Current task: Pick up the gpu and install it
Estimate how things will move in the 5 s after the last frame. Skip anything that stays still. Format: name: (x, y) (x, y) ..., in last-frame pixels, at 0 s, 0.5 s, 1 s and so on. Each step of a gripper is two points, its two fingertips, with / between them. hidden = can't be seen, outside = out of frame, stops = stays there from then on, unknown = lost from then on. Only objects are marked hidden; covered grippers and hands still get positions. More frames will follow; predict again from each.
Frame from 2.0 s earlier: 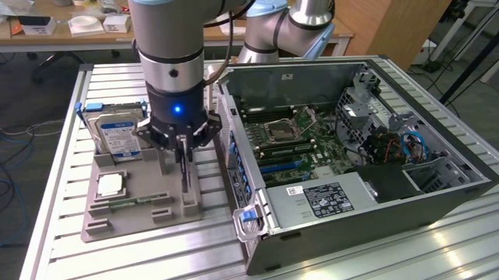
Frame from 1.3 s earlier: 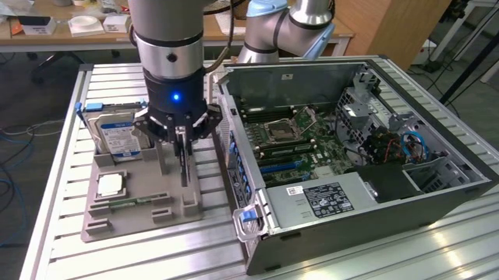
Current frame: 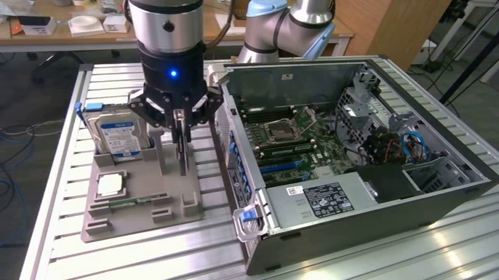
graphics card: (181, 137) (180, 131) (180, 124) (179, 117) (179, 109) (178, 102) (177, 97) (177, 96) (179, 96) (181, 96) (183, 96)
gripper: (186, 140)/(177, 141) (186, 134)/(176, 134) (185, 128)/(175, 129) (185, 122)/(174, 122) (184, 115)/(173, 115) (184, 108)/(172, 108) (183, 102)/(172, 103) (183, 102)/(172, 103) (185, 102)/(173, 102) (187, 102)/(176, 102) (189, 102)/(177, 102)

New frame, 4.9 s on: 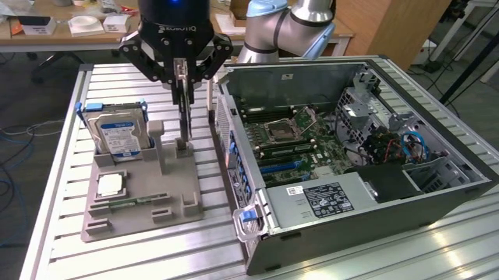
graphics card: (183, 96) (185, 96) (186, 96) (187, 96) (188, 95) (191, 95) (192, 95) (194, 95) stops
gripper: (189, 102)/(177, 102) (190, 101)/(179, 102) (191, 101)/(180, 102) (192, 101)/(180, 102) (193, 101)/(182, 102) (195, 101)/(184, 102) (197, 101)/(186, 101) (198, 101)/(187, 101) stops

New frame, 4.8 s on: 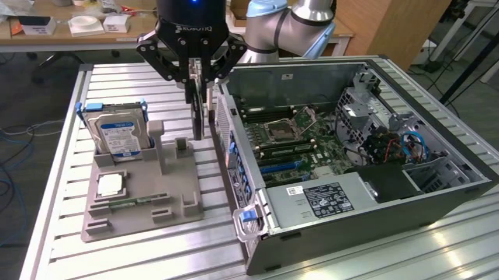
graphics card: (196, 95) (197, 95) (199, 95) (200, 94) (202, 94) (203, 94) (205, 94) (207, 94) stops
gripper: (201, 101)/(190, 101) (202, 101)/(191, 101) (203, 100)/(192, 101) (204, 100)/(193, 101) (206, 100)/(195, 101) (207, 100)/(196, 101) (209, 100)/(198, 100) (210, 100)/(200, 100) stops

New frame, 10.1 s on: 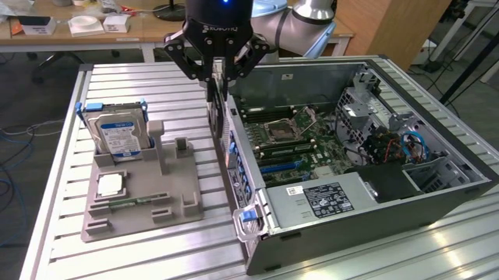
graphics card: (218, 93) (219, 93) (220, 93) (221, 93) (223, 93) (225, 93) (227, 93) (230, 93) (233, 93) (236, 92) (239, 92)
gripper: (221, 99)/(210, 99) (221, 99)/(211, 99) (222, 99)/(211, 99) (225, 99)/(214, 99) (226, 99)/(215, 99) (228, 98)/(217, 99) (230, 98)/(220, 99) (232, 98)/(222, 99) (236, 98)/(226, 98) (239, 97)/(229, 98) (242, 97)/(232, 98)

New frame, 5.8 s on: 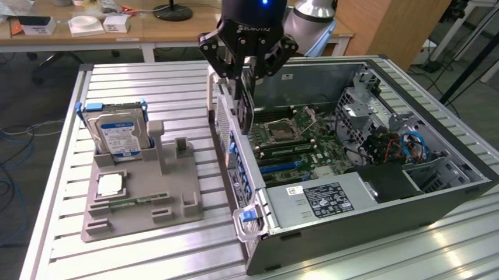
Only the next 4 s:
graphics card: (244, 92) (246, 92) (248, 92) (250, 92) (253, 91) (255, 91) (257, 91) (260, 91) (262, 90)
gripper: (246, 97)/(236, 97) (248, 97)/(238, 97) (251, 97)/(241, 97) (253, 96)/(243, 97) (255, 96)/(245, 97) (257, 96)/(247, 96) (259, 96)/(249, 96) (261, 96)/(252, 96) (264, 95)/(254, 96)

